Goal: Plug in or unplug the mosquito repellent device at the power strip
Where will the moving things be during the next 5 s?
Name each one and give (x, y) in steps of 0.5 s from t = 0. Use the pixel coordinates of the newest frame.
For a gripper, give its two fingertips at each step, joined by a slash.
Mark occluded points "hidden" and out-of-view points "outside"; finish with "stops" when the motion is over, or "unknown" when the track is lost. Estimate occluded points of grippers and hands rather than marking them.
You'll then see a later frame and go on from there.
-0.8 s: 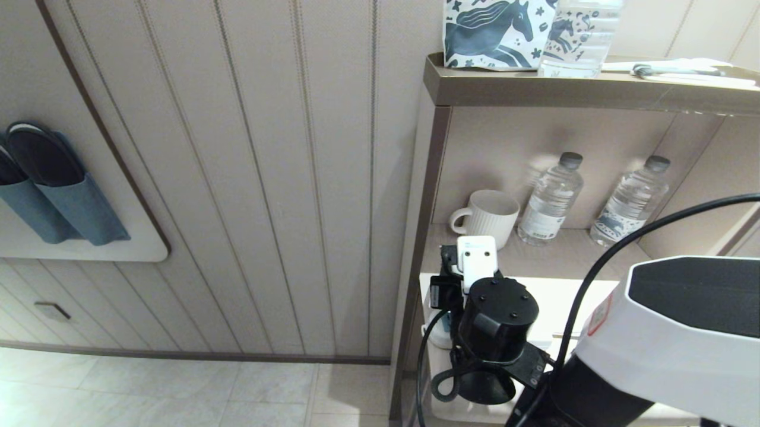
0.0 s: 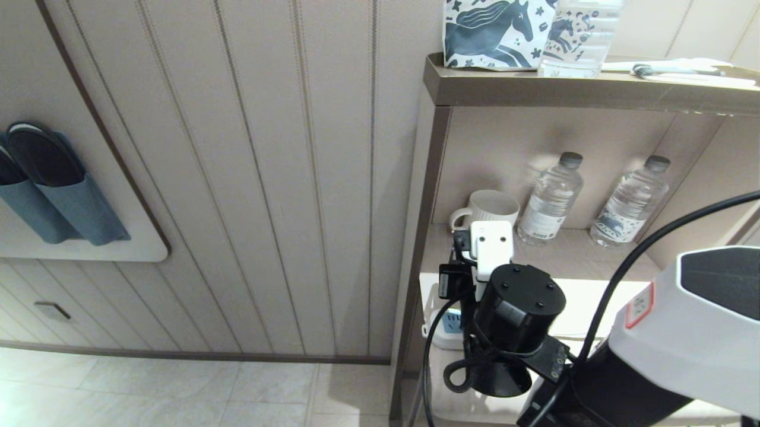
green mosquito repellent device: hidden hidden hidden (458, 284) (452, 283) (446, 282) stops
black robot gripper: (458, 248)/(489, 250) (455, 256)/(486, 258) (451, 264)/(483, 266) (453, 268)/(486, 271) (477, 258)/(512, 262) (502, 248)/(538, 252) (565, 244)/(593, 246) (661, 249)/(675, 246) outside outside outside

